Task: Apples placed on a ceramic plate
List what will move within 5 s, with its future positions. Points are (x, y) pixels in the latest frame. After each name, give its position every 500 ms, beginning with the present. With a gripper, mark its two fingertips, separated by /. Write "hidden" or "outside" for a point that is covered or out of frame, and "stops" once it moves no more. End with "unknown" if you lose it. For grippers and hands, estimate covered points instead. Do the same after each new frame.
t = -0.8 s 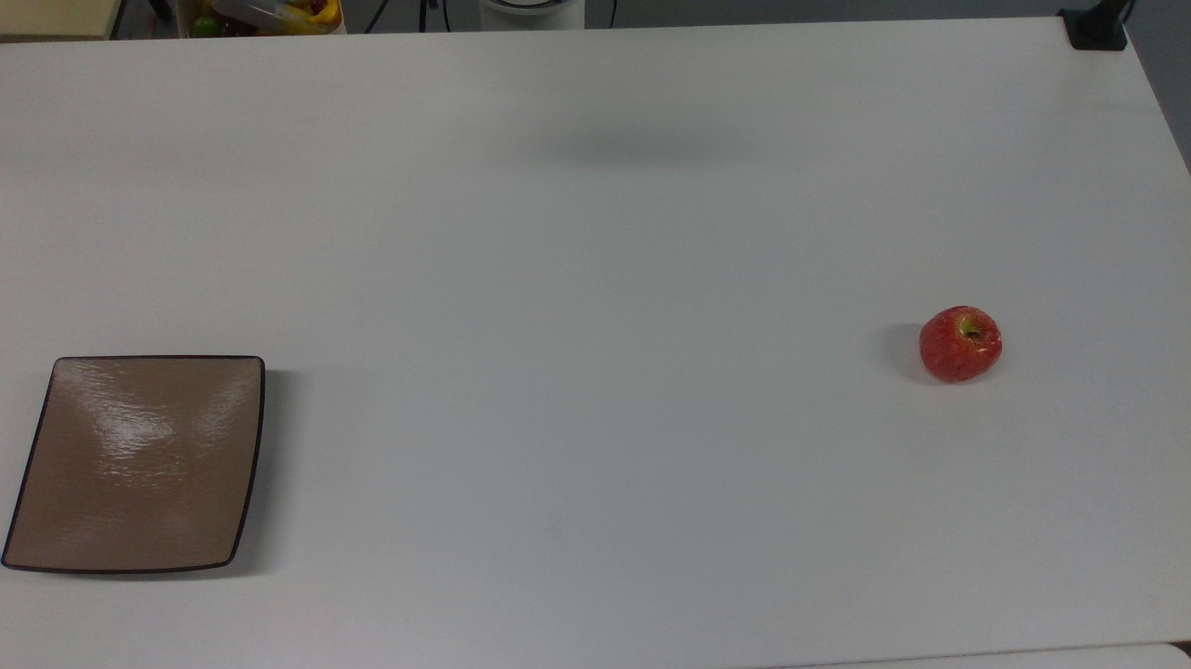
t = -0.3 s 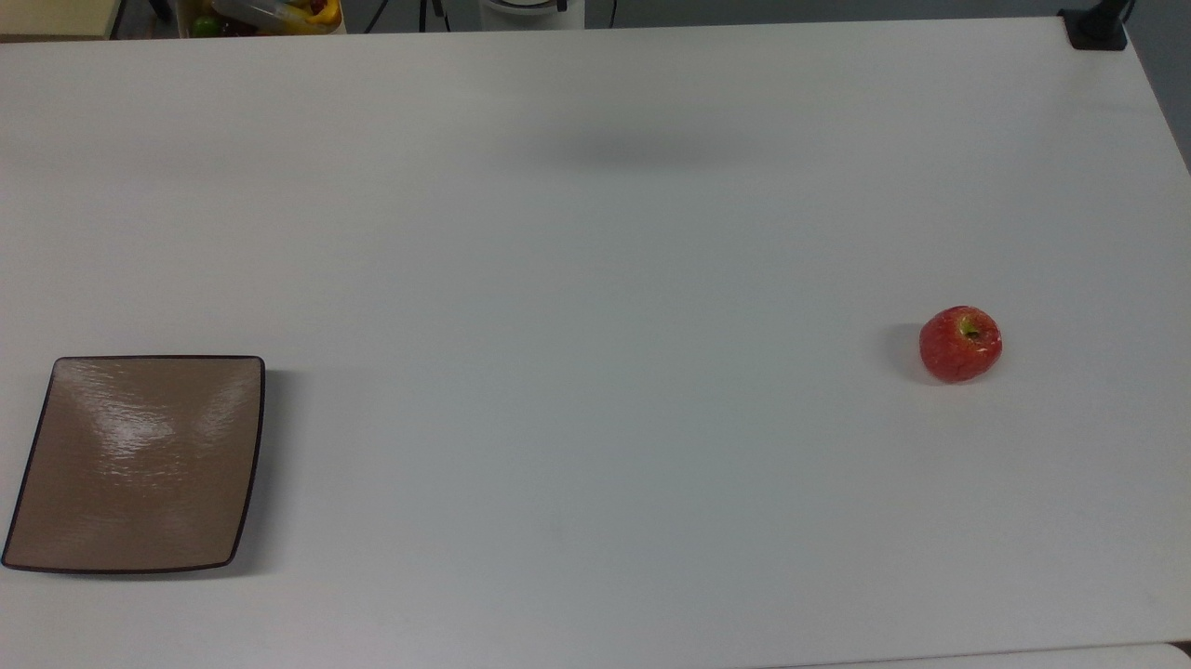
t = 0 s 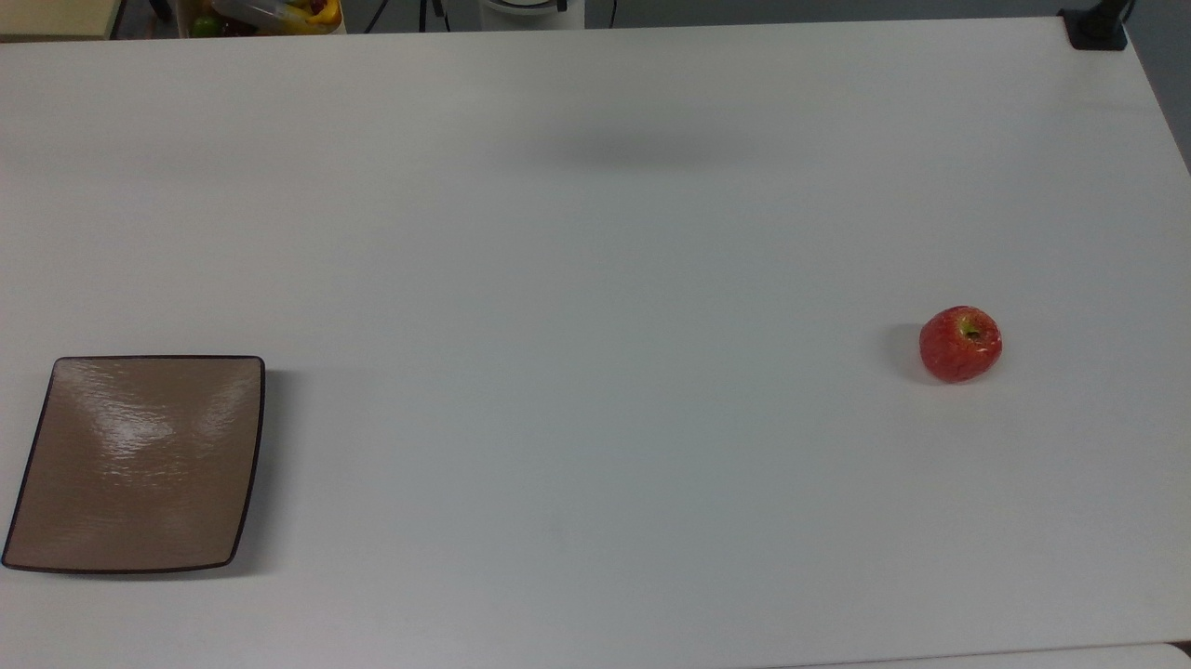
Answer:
red apple: (960, 344) (960, 344) (960, 344) (960, 344) (960, 344) (960, 344) (960, 344) (961, 345) (958, 349) (920, 351) (752, 371)
gripper: (445, 9)/(555, 5) (481, 23)/(589, 14) (623, 81)/(728, 61) (787, 197)/(891, 169) (887, 252)/(983, 223) (937, 324)/(1020, 296) (951, 339)/(1024, 311) (932, 349)/(998, 322) (941, 347)/(988, 327) (909, 356)/(965, 339) (752, 357)/(824, 353)

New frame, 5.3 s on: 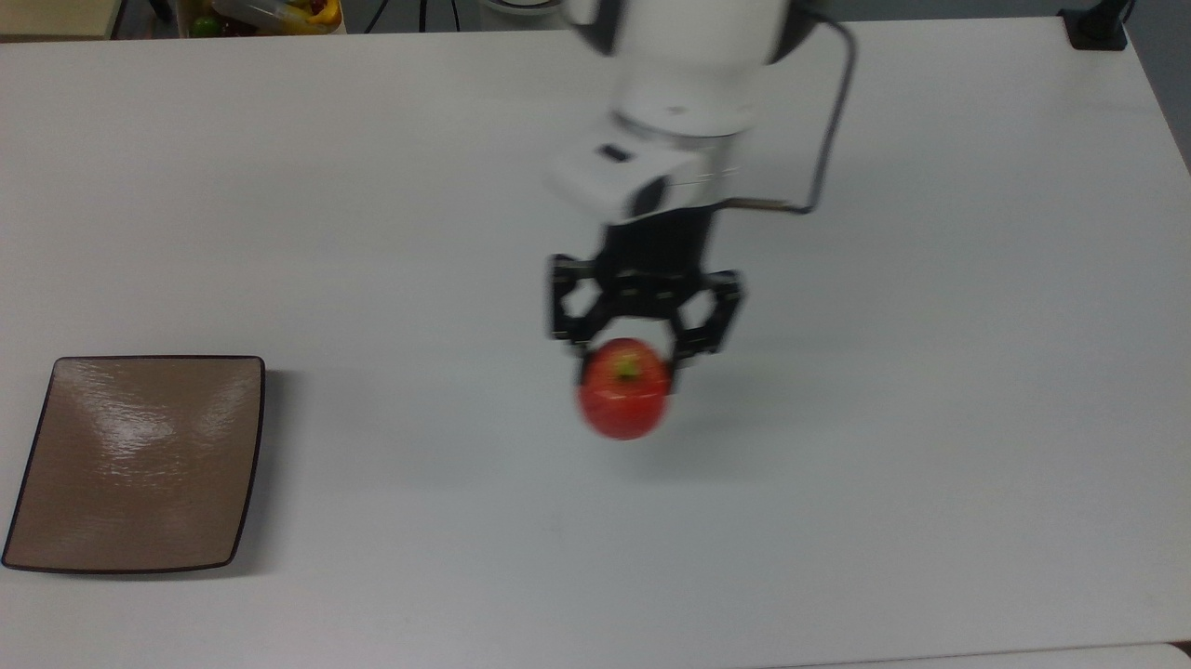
red apple: (623, 388) (367, 412) (213, 431) (137, 437) (125, 446) (138, 461) (141, 467) stops
gripper: (582, 378)/(660, 386) (331, 393)/(407, 416) (167, 408)/(233, 441) (100, 412)/(160, 448) (93, 420)/(150, 455) (111, 438)/(161, 472) (108, 435)/(176, 482) (29, 403)/(100, 456) (42, 249)/(127, 305) outside outside

